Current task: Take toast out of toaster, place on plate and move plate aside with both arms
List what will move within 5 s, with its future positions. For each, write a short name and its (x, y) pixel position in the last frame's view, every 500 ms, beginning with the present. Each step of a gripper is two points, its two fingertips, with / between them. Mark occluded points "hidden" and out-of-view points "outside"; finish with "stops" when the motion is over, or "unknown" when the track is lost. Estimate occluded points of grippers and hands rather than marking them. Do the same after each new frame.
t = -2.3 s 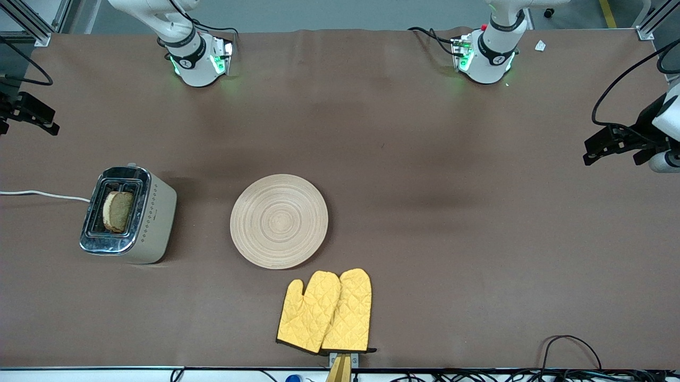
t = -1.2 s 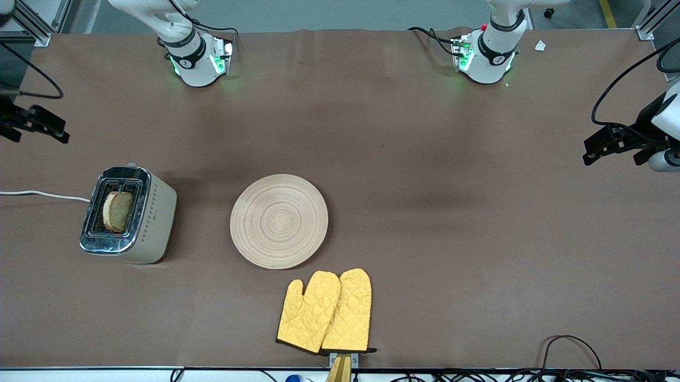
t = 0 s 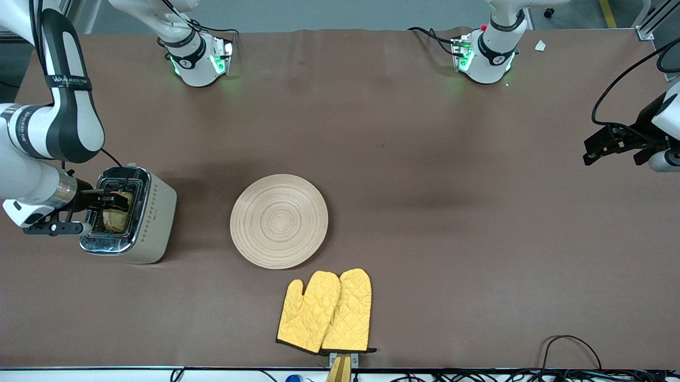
slice of toast: (120, 211) (118, 210) (109, 204) (150, 206) (230, 216) (273, 213) (272, 218) (266, 222) (259, 223) stops
robot's left gripper: (587, 162)/(633, 161) (587, 162)/(633, 161) (587, 162)/(633, 161) (588, 162)/(634, 161) (588, 162)/(634, 161) (588, 162)/(635, 161) (587, 164)/(633, 164) (544, 164)/(584, 167) (464, 189)/(492, 194) (397, 215)/(418, 216) (339, 214)/(360, 212)
robot's right gripper: (97, 208)/(125, 208) (110, 208)/(114, 208) (92, 197)/(96, 197) (132, 198)/(136, 198) (217, 210)/(220, 210) (264, 206)/(267, 206) (258, 215)/(260, 216) (247, 219)/(249, 219) (239, 220)/(241, 221) (235, 217)/(237, 217) (224, 214)/(241, 217)

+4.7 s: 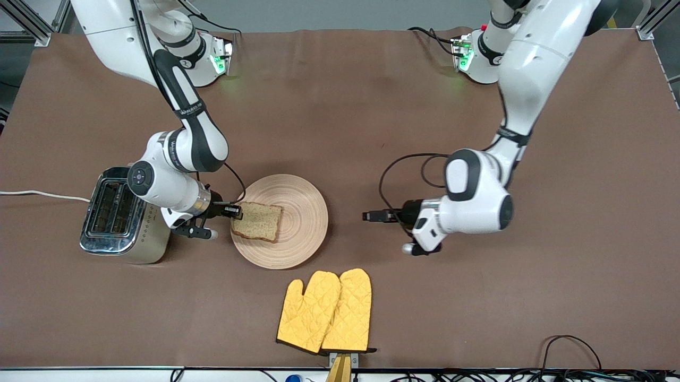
slice of toast: (257, 222) (258, 222) (258, 222) (255, 223) (252, 224) (266, 224) (323, 217) (401, 217) (448, 218) (453, 218) (458, 219)
round wooden plate: (278, 221) (278, 221) (278, 221) (275, 222) (272, 224) (286, 225) (345, 221) (423, 221) (471, 221) (475, 221) (480, 222)
robot's left gripper: (363, 217)/(384, 216) (326, 214)/(346, 212) (307, 217)/(327, 215) (304, 216)/(317, 217) (308, 219)/(311, 219) (318, 224)/(320, 224) (381, 227)/(382, 228) (479, 229)/(480, 230) (518, 226)/(519, 227) (519, 226)/(519, 228) (558, 230)/(569, 238)
robot's right gripper: (233, 215)/(240, 216) (216, 213)/(240, 217) (188, 213)/(215, 215) (110, 186)/(143, 190) (37, 162)/(77, 166) (11, 153)/(53, 155) (14, 152)/(56, 154) (18, 152)/(61, 154) stops

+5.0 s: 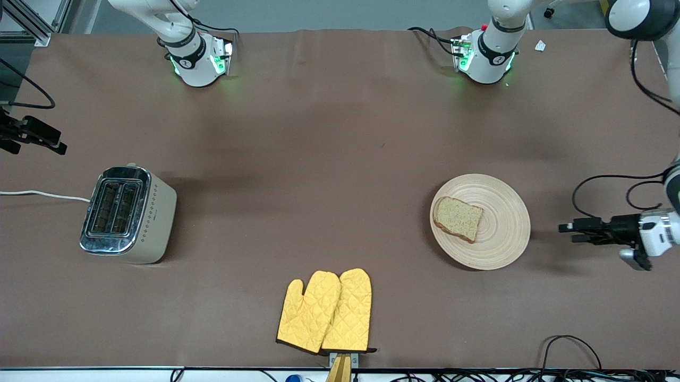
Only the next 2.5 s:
robot's left gripper: (559, 230)/(571, 239) (569, 219)/(599, 231) (571, 185)/(613, 193) (577, 172)/(623, 180) (572, 159)/(621, 166) (564, 142)/(611, 147)

